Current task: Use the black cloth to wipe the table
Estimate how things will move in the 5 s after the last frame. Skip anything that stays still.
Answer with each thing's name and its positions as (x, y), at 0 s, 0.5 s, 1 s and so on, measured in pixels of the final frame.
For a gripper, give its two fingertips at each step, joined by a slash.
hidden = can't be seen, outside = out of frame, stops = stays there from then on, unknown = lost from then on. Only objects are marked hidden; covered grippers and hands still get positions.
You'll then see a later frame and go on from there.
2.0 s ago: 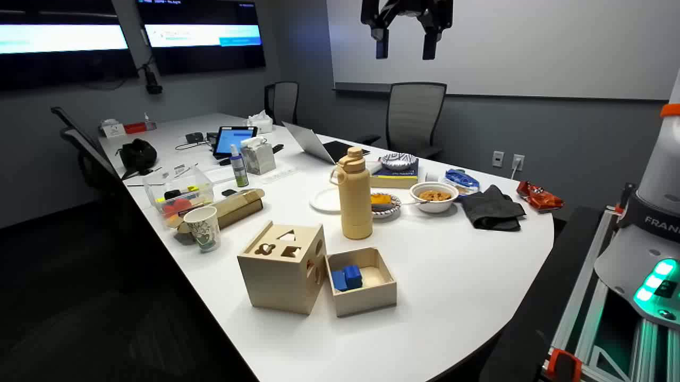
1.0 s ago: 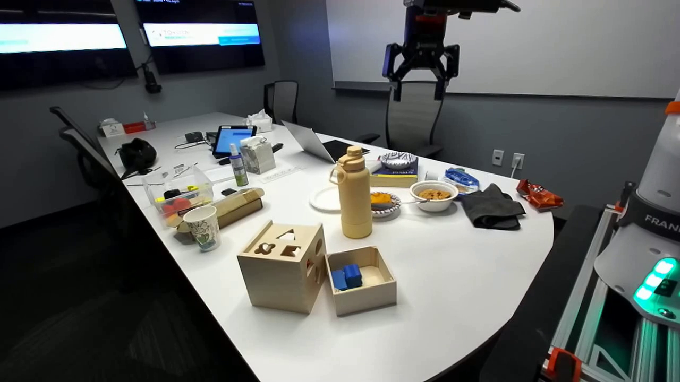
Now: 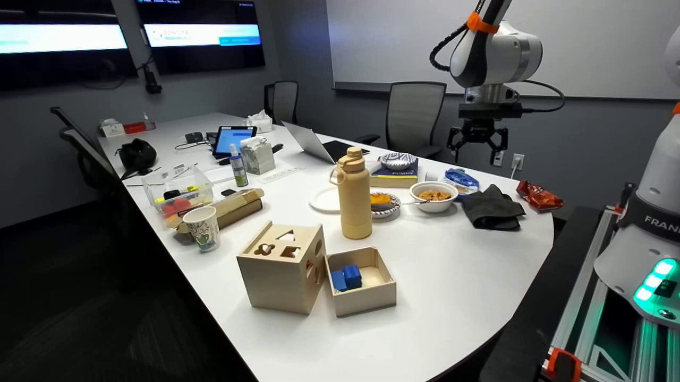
black cloth: (492, 209) (492, 209) (492, 209) (492, 211) (491, 214) (479, 225) (462, 240) (441, 250) (438, 257) (462, 263) (474, 254)
gripper: (490, 164)/(457, 163) (496, 191)/(464, 188) (497, 203)/(468, 198) (493, 209)/(477, 207) (483, 208)/(481, 208) (480, 218)/(478, 218) (457, 231)/(455, 231) (430, 238)/(427, 238) (417, 247)/(414, 248) (442, 256)/(440, 257) (469, 244)/(466, 244)

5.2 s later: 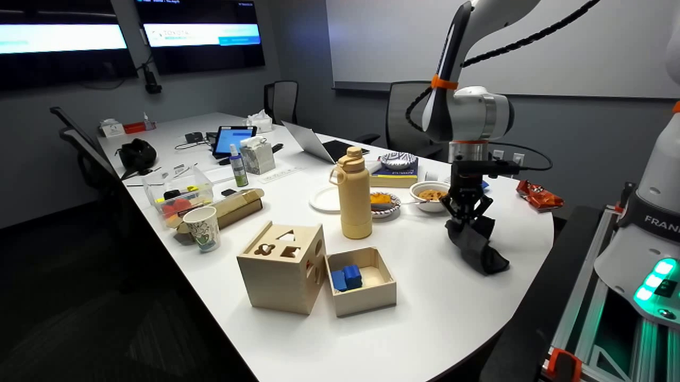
black cloth: (475, 245) (447, 239) (422, 255) (431, 272) (464, 279) (482, 274) (471, 278) (460, 282) (462, 272) (461, 248) (449, 235)
gripper: (466, 235)/(464, 235) (439, 228)/(437, 228) (409, 239)/(407, 239) (417, 260)/(414, 260) (461, 267)/(459, 267) (473, 257)/(471, 256) (446, 257)/(443, 257) (434, 269)/(432, 268) (457, 261)/(454, 261) (461, 234)/(458, 234) (439, 224)/(436, 224)

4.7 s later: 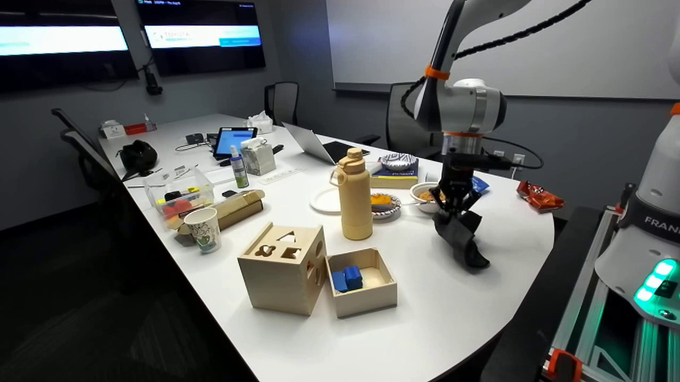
black cloth: (460, 237) (444, 238) (452, 250) (454, 245) (432, 242) (431, 244) (445, 244) (466, 235) (475, 239) (484, 257) (446, 250)
gripper: (452, 226)/(449, 226) (435, 226)/(433, 226) (445, 245)/(442, 244) (449, 235)/(447, 235) (419, 227)/(416, 226) (424, 242)/(422, 241) (437, 241)/(435, 240) (460, 232)/(458, 231) (467, 235)/(465, 234) (478, 250)/(476, 250) (440, 237)/(438, 236)

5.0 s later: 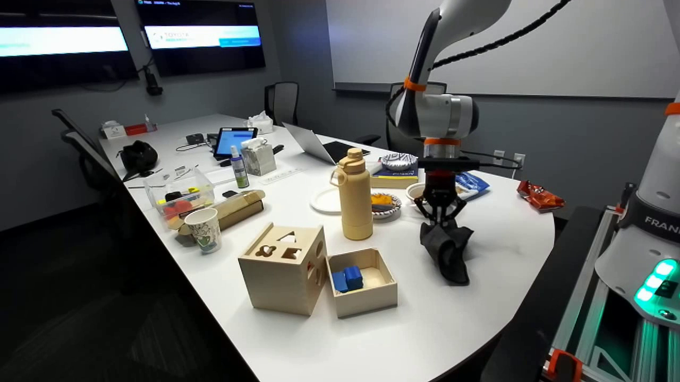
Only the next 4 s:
black cloth: (446, 250) (415, 234) (434, 239) (457, 240) (477, 228) (484, 215) (491, 205) (497, 204) (497, 208)
gripper: (440, 237)/(438, 236) (410, 221)/(407, 221) (424, 224)/(421, 224) (454, 231)/(452, 230) (473, 215)/(470, 214) (477, 201)/(475, 200) (490, 193)/(489, 192) (496, 192)/(494, 190) (503, 190)/(489, 181)

